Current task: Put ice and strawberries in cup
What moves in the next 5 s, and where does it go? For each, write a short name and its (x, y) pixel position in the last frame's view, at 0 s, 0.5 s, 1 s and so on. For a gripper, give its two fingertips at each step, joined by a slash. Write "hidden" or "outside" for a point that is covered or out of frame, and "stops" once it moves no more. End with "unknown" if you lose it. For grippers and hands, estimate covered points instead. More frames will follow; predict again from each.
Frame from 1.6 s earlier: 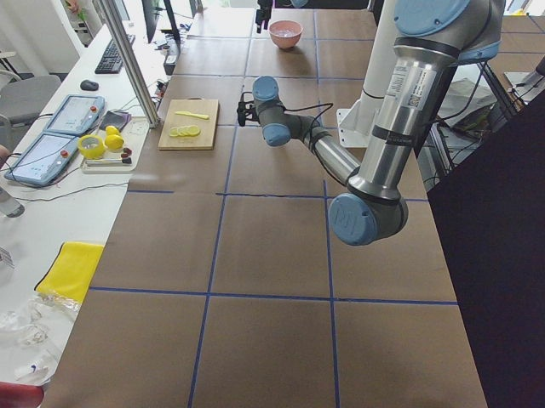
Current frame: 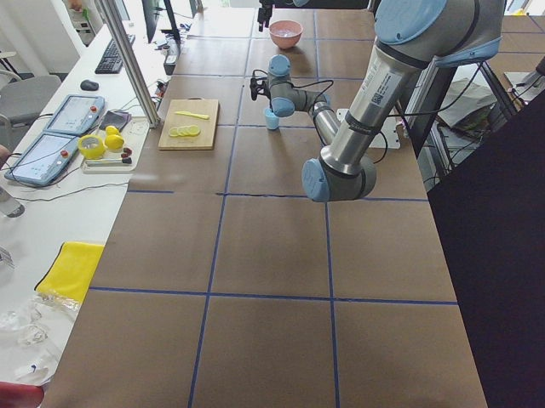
near arm black gripper: (276, 110)/(282, 108) (267, 119)/(272, 117) (259, 127)/(263, 125) (243, 158)/(248, 159) (227, 214)/(237, 216) (224, 265)/(236, 267) (230, 289)/(240, 287) (232, 291)/(241, 288) (233, 291)/(243, 288) (232, 288)/(241, 285) (229, 287)/(239, 284)
far arm black gripper: (261, 31)/(267, 27) (260, 27)/(265, 23) (259, 22)/(264, 18) (256, 13)/(259, 10) outside outside outside outside outside outside outside

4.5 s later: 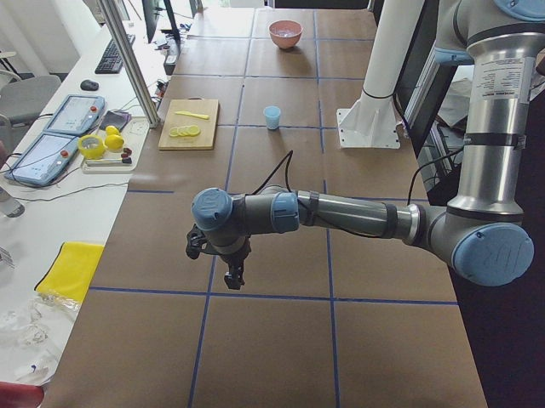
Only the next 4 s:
near arm black gripper: (232, 288)/(241, 285) (229, 287)/(238, 284) (228, 285)/(237, 281) (229, 279)/(238, 275) (229, 273)/(239, 269) (230, 269)/(239, 265) (229, 267)/(238, 264) (228, 264)/(237, 262) (227, 260)/(237, 258)

